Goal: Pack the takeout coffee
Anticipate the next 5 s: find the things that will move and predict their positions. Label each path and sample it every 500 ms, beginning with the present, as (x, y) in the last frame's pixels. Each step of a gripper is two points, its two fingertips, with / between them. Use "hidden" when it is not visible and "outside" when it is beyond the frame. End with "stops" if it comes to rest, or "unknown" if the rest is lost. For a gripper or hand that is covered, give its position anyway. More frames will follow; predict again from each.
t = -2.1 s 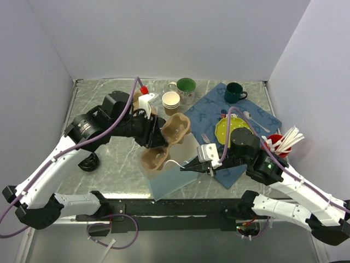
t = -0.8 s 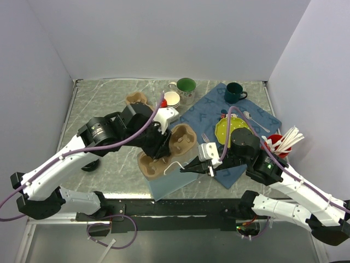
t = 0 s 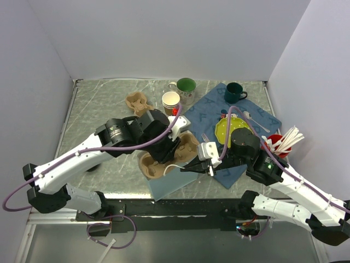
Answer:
robot's left gripper: (168, 153)/(173, 158) (170, 154)/(174, 159) (169, 150)/(174, 156) (168, 149)/(172, 155) (167, 149)/(171, 154) (167, 149)/(169, 152) (164, 147)/(172, 155) (158, 150)/(166, 158) (158, 144)/(168, 152) (143, 136)/(158, 144) (155, 129)/(165, 135)
robot's right gripper: (180, 169)/(180, 169) (180, 169)/(180, 169) (181, 170)/(181, 170) (181, 173)/(181, 173) (182, 178)/(182, 178) (183, 180)/(183, 180) (183, 179)/(183, 179) (184, 183)/(184, 183) (184, 179)/(183, 175) (184, 154)/(187, 143) (186, 143)/(193, 137)

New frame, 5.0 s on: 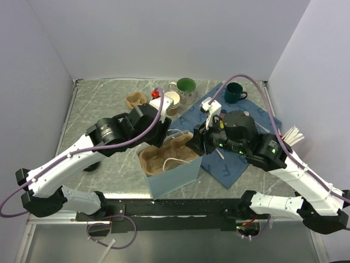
brown cardboard cup carrier: (170, 156) (170, 156) (171, 156) (171, 156) (170, 156) (166, 156) (166, 158) (163, 161) (160, 164) stops
light blue paper bag: (170, 165) (170, 165) (171, 164) (171, 163) (170, 160) (167, 156) (168, 158) (163, 161) (157, 163) (155, 157) (155, 157)
robot's left gripper: (155, 129)/(165, 135) (165, 132)/(165, 132) (164, 129)/(164, 129) (162, 124)/(162, 124) (161, 122)/(161, 122) (157, 124)/(157, 124) (158, 127)/(158, 127) (154, 140)/(154, 140) (152, 139)/(152, 139) (132, 128)/(147, 126) (119, 157)/(134, 150)
robot's right gripper: (186, 143)/(193, 137) (181, 148)/(188, 145) (168, 156)/(179, 152) (172, 154)/(180, 152) (171, 162)/(179, 159) (171, 146)/(181, 143) (178, 147)/(187, 143) (174, 148)/(184, 143) (172, 152)/(182, 146) (173, 129)/(184, 124) (175, 130)/(183, 125)

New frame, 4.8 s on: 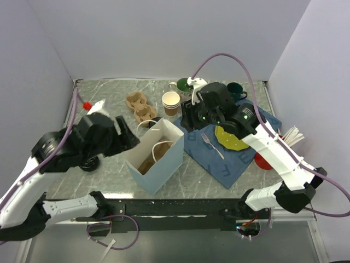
brown cardboard cup carrier: (159, 163) (159, 163) (160, 152) (158, 159) (156, 164) (155, 164) (154, 164) (145, 163) (133, 161) hidden hidden
light blue paper bag: (155, 157) (155, 157) (159, 145) (156, 152) (153, 156) (152, 156) (150, 155) (141, 154) (129, 153) stops
robot's left gripper: (123, 146)/(138, 140) (128, 164)/(136, 160) (132, 147)/(132, 147) (122, 148)/(138, 142) (123, 152)/(137, 148) (116, 147)/(131, 142) (114, 145)/(125, 142) (106, 142)/(106, 142) (94, 140)/(94, 140) (95, 147)/(97, 146) (92, 148)/(102, 145)
robot's right gripper: (181, 124)/(190, 119) (175, 131)/(177, 130) (178, 129)/(178, 129) (178, 141)/(186, 139) (180, 139)/(187, 137) (180, 137)/(180, 137) (181, 139)/(181, 139) (176, 126)/(182, 125) (162, 106)/(174, 103) (153, 117)/(167, 112) (152, 126)/(164, 119)

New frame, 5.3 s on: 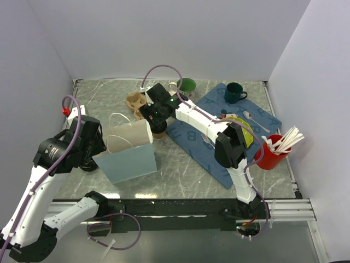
light blue paper bag: (127, 152) (127, 152) (127, 152) (127, 152) (127, 152) (133, 150) (144, 149) (150, 148) (152, 149) stops
brown coffee cup with black lid: (159, 128) (158, 128) (159, 129) (165, 130) (176, 130) (185, 130) (186, 126) (181, 123) (173, 120) (169, 125) (168, 134)
robot's left gripper: (92, 147)/(102, 144) (91, 146)/(102, 142) (89, 145)/(102, 140) (87, 144)/(101, 138) (87, 142)/(96, 139) (97, 140)/(97, 140) (118, 135)/(118, 135) (126, 137)/(127, 137) (114, 130)/(120, 129) (119, 134)/(123, 133) (126, 128)/(126, 128)
robot's right gripper: (149, 126)/(162, 118) (150, 128)/(162, 119) (151, 129)/(161, 121) (160, 130)/(172, 122) (173, 128)/(186, 121) (181, 132)/(195, 125) (191, 127)/(204, 115) (181, 131)/(193, 116) (171, 125)/(183, 108) (170, 127)/(180, 110) (177, 137)/(185, 117)

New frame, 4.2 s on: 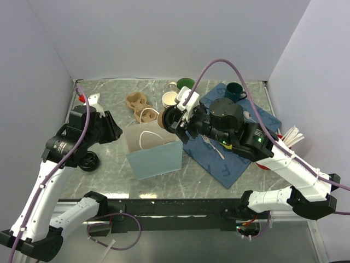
light blue paper bag: (153, 150) (153, 149) (154, 148) (155, 148) (157, 152) (158, 154) (158, 155) (158, 154) (159, 153) stops
brown coffee cup with black lid: (170, 119) (169, 128) (167, 137) (160, 147) hidden hidden hidden hidden hidden hidden hidden
robot's left gripper: (115, 132)/(121, 131) (122, 131)/(123, 131) (125, 130)/(125, 130) (128, 135)/(128, 135) (130, 139)/(130, 139) (125, 138)/(133, 142) (121, 144)/(131, 146) (131, 146)/(131, 146) (131, 144)/(131, 144) (132, 142)/(132, 142) (135, 144)/(135, 144)
robot's right gripper: (169, 126)/(180, 109) (171, 129)/(181, 111) (179, 147)/(184, 125) (163, 156)/(166, 135) (167, 161)/(168, 142) (167, 165)/(168, 147) (164, 165)/(165, 147) (164, 164)/(164, 147) (170, 159)/(169, 143) (168, 160)/(167, 143) (167, 153)/(166, 137)

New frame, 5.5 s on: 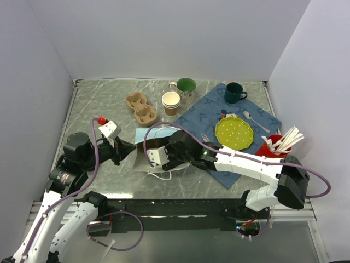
robot's left gripper: (136, 146)/(136, 146) (137, 147)/(137, 147) (138, 148)/(138, 148) (140, 149)/(140, 149) (141, 150)/(141, 150) (128, 139)/(138, 144) (122, 151)/(131, 149) (128, 151)/(130, 151) (132, 155)/(132, 155) stops
robot's right gripper: (170, 155)/(167, 140) (167, 150)/(165, 136) (171, 151)/(168, 136) (171, 154)/(168, 138) (171, 153)/(167, 139) (171, 154)/(168, 139) (168, 155)/(166, 139) (166, 157)/(165, 142) (166, 157)/(165, 141) (169, 162)/(166, 146) (167, 159)/(164, 144)

